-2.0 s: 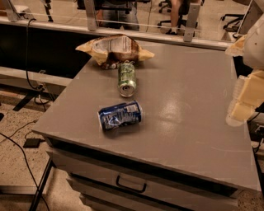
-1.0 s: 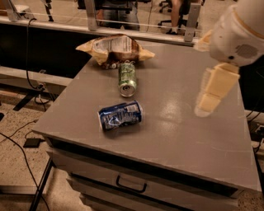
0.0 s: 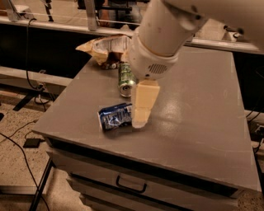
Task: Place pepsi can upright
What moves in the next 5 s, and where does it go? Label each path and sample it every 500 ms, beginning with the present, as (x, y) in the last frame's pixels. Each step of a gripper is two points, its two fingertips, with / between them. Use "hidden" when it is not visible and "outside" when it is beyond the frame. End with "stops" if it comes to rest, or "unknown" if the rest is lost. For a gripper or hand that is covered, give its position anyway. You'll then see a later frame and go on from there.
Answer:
blue pepsi can: (120, 116) (120, 116) (120, 116) (120, 116) (120, 116) (120, 115) (119, 114) (124, 102) (129, 91) (133, 86) (138, 87)
robot gripper: (138, 126)/(126, 59) (127, 137)/(114, 71) (121, 141)/(108, 77) (118, 145)/(106, 83) (117, 145)/(106, 86) (115, 140)/(107, 93) (113, 132)/(110, 105) (117, 122)/(114, 95) (122, 111)/(119, 85) (125, 105)/(122, 79) (128, 103)/(125, 76)

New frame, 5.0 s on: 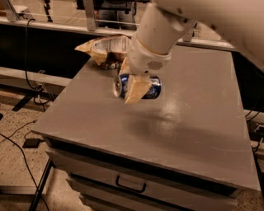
blue pepsi can: (138, 87) (138, 86) (138, 86) (139, 80) (140, 78) (139, 82) (137, 92) (134, 96) (133, 97) (131, 95) (130, 94)
robot gripper: (128, 103)/(125, 76) (128, 101)/(124, 73) (128, 100)/(123, 73) (130, 93)/(124, 66) (131, 90)/(124, 63) (130, 91)/(124, 65) (127, 100)/(124, 74) (126, 103)/(123, 78) (125, 103)/(122, 79) (124, 101)/(120, 77) (124, 99)/(120, 76)

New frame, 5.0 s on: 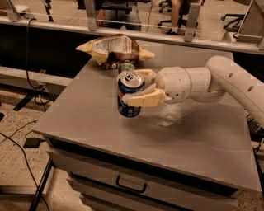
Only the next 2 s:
blue pepsi can: (130, 94) (132, 98) (132, 99) (132, 104) (130, 107)
robot gripper: (124, 99)/(120, 76) (124, 102)/(121, 79) (125, 103)/(122, 80) (129, 113)/(120, 82) (140, 125)/(119, 75)

